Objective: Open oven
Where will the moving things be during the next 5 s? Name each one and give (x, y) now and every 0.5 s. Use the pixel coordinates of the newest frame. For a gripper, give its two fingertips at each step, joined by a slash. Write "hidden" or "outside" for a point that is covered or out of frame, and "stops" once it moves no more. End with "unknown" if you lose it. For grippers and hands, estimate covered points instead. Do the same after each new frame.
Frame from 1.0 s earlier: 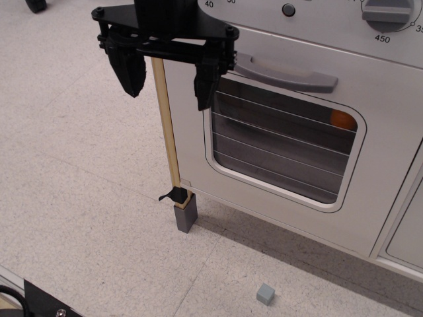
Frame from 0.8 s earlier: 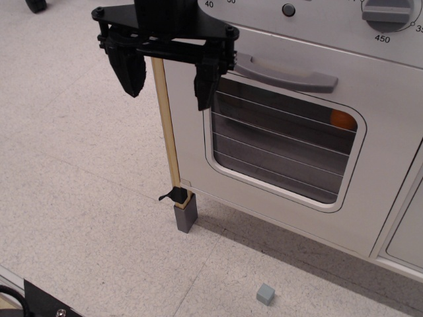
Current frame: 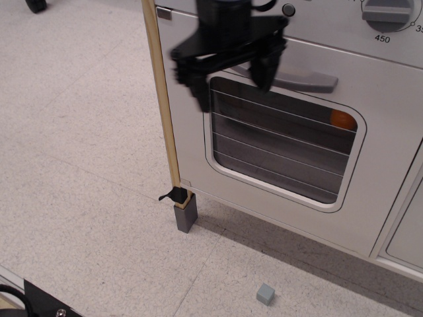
white oven door with window and gray handle: (290, 135) (290, 135) (290, 135) (288, 138) (283, 152) (285, 148) (287, 145) (286, 146) (284, 150) (265, 166) (223, 188)
black two-finger gripper: (206, 112)/(264, 92) (233, 107)/(270, 73) (253, 110)/(276, 71) (251, 114)/(273, 75) (227, 129)/(256, 88) (232, 106)/(269, 65) (244, 72)/(286, 30) (301, 89)/(336, 50) (291, 116)/(320, 77) (254, 142)/(297, 100) (174, 156)/(242, 134)

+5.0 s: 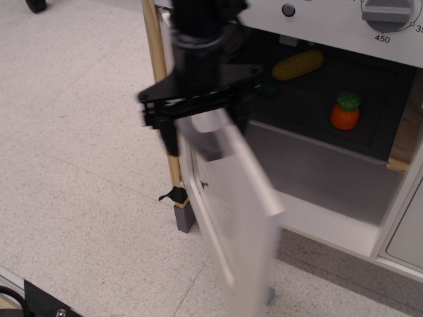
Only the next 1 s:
white oven door with window and gray handle: (223, 188) (142, 194) (106, 190)
black two-finger gripper: (174, 156)/(242, 134) (81, 154)/(147, 147) (34, 129)/(98, 127)

